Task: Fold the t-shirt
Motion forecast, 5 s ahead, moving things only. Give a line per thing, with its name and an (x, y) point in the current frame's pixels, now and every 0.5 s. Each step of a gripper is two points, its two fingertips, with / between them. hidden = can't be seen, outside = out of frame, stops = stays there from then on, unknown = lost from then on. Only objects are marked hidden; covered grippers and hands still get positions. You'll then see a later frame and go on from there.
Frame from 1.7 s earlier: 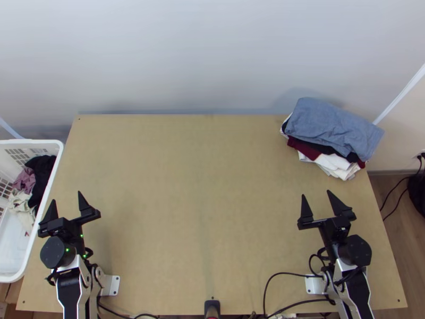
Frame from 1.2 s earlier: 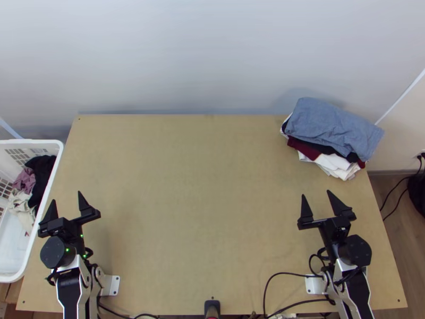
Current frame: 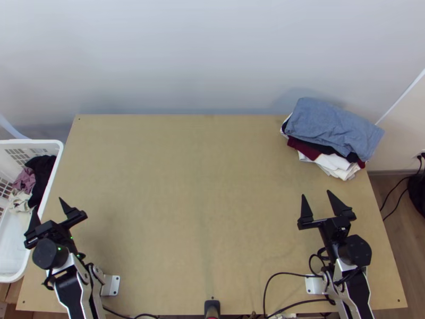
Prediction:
cream t-shirt: (21, 209) (21, 209) (21, 209) (21, 209) (21, 209) (21, 209) (21, 209) (19, 209) (12, 209) (10, 207) (23, 197)
robot's left gripper: (50, 202)/(50, 202) (9, 175)/(9, 175) outside (12, 205)/(12, 205) (14, 208)/(14, 208) (21, 202)/(21, 202) (24, 205)/(24, 205) (17, 202)/(17, 202) outside outside outside

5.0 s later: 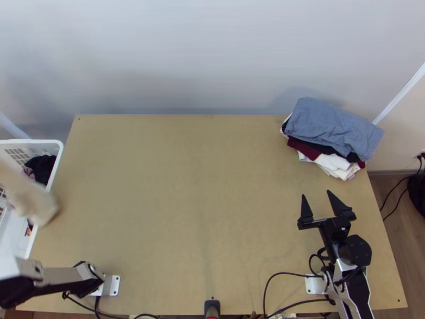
cream t-shirt: (26, 193) (107, 157) (189, 138) (231, 154) (173, 147) (159, 168) (159, 170) (159, 170) (159, 170) (156, 171) (151, 172)
robot's left gripper: outside outside outside/(221, 2) (221, 19)/(277, 30) (62, 51)/(83, 34) (94, 149)/(113, 139) (98, 157)/(98, 157) (88, 175)/(110, 165) (85, 176)/(107, 165) (72, 182)/(72, 182) (51, 181)/(51, 181)
robot's right gripper: (316, 191)/(316, 191) (316, 191)/(316, 191) (316, 191)/(316, 191) (316, 191)/(316, 191) (316, 191)/(316, 191) (316, 191)/(316, 191) (316, 191)/(316, 191) (316, 191)/(316, 191) (315, 191)/(315, 191) (311, 188)/(311, 188) (287, 154)/(287, 154)

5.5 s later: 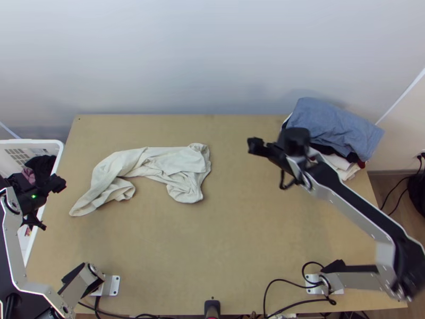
cream t-shirt: (147, 173) (147, 173) (147, 173) (147, 173) (147, 173) (147, 173) (149, 171) (152, 169) (154, 167) (158, 156) (165, 148)
robot's left gripper: (58, 185)/(58, 185) (57, 186)/(57, 186) (56, 184)/(56, 184) (55, 184)/(55, 184) (52, 181)/(52, 181) (63, 176)/(63, 176) (98, 165)/(98, 165) (110, 164)/(110, 164) (119, 168)/(119, 168) (116, 158)/(116, 158) (94, 103)/(129, 107)
robot's right gripper: (255, 139)/(255, 139) (225, 142)/(225, 142) (210, 141)/(210, 141) (202, 144)/(202, 144) (200, 144)/(200, 144) (203, 148)/(203, 148) (203, 139)/(203, 139) (201, 125)/(201, 125) (202, 119)/(202, 119) (214, 108)/(214, 108) (225, 90)/(225, 90)

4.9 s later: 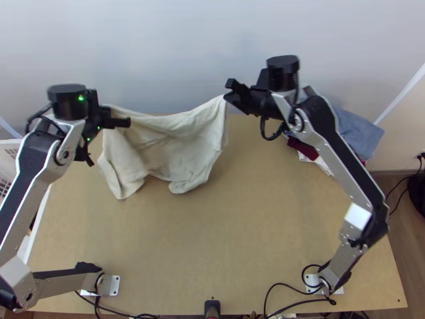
cream t-shirt: (162, 146) (177, 156) (175, 157) (176, 160) (177, 161) (177, 161) (177, 161) (178, 162) (179, 161) (180, 157) (185, 145)
robot's left gripper: (107, 104)/(112, 105) (117, 137)/(146, 142) (110, 143)/(129, 143) (121, 139)/(121, 139) (114, 176)/(114, 176) (128, 198)/(128, 198) (135, 200)/(135, 200) (138, 202)/(138, 202) (139, 198)/(139, 198) (112, 168)/(112, 168) (76, 128)/(76, 128)
robot's right gripper: (224, 93)/(224, 93) (228, 98)/(228, 98) (231, 108)/(231, 108) (231, 113)/(231, 113) (228, 116)/(228, 116) (227, 116)/(227, 116) (227, 117)/(227, 117) (227, 119)/(227, 119) (228, 120)/(228, 120) (245, 114)/(245, 114) (277, 90)/(277, 90)

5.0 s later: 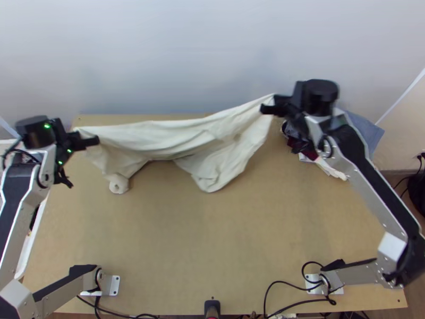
cream t-shirt: (185, 145) (181, 105) (189, 107) (206, 145) (205, 200) (203, 224) (200, 218) (198, 198) (195, 186) (193, 182) (193, 181)
robot's left gripper: (76, 128)/(76, 128) (25, 68)/(25, 68) outside outside outside (76, 183)/(76, 183) (100, 158)/(100, 158) (111, 136)/(111, 136) (113, 124)/(113, 124) (104, 121)/(104, 121) (91, 109)/(91, 109)
robot's right gripper: (277, 90)/(277, 90) (301, 23)/(342, 22) (335, 15)/(382, 15) outside (417, 149)/outside (327, 163)/(327, 163) (282, 143)/(300, 145) (279, 123)/(279, 123) (272, 108)/(272, 108) (277, 105)/(277, 105) (289, 146)/(289, 146)

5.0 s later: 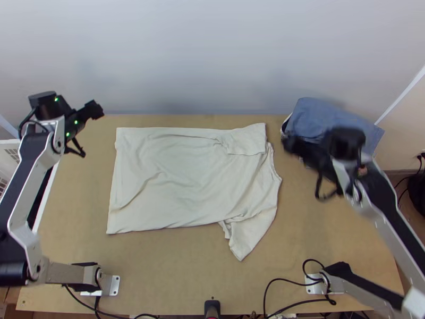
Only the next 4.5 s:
cream t-shirt: (193, 181) (193, 181) (193, 181) (193, 181) (193, 181) (193, 181) (193, 181) (193, 181) (195, 179) (199, 175)
robot's left gripper: (91, 109)/(91, 109) (93, 119)/(93, 119) (92, 123)/(92, 123) (93, 126)/(93, 126) (106, 165)/(106, 165) (99, 231)/(99, 231) (104, 231)/(104, 231) (109, 229)/(109, 229) (113, 218)/(113, 218) (94, 181)/(117, 188)
robot's right gripper: (289, 146)/(289, 146) (284, 206)/(284, 206) (277, 218)/(277, 218) (270, 217)/(270, 217) (267, 212)/(267, 212) (267, 213)/(267, 213) (267, 213)/(267, 213) (267, 213)/(267, 213) (270, 211)/(270, 211) (275, 202)/(275, 202)

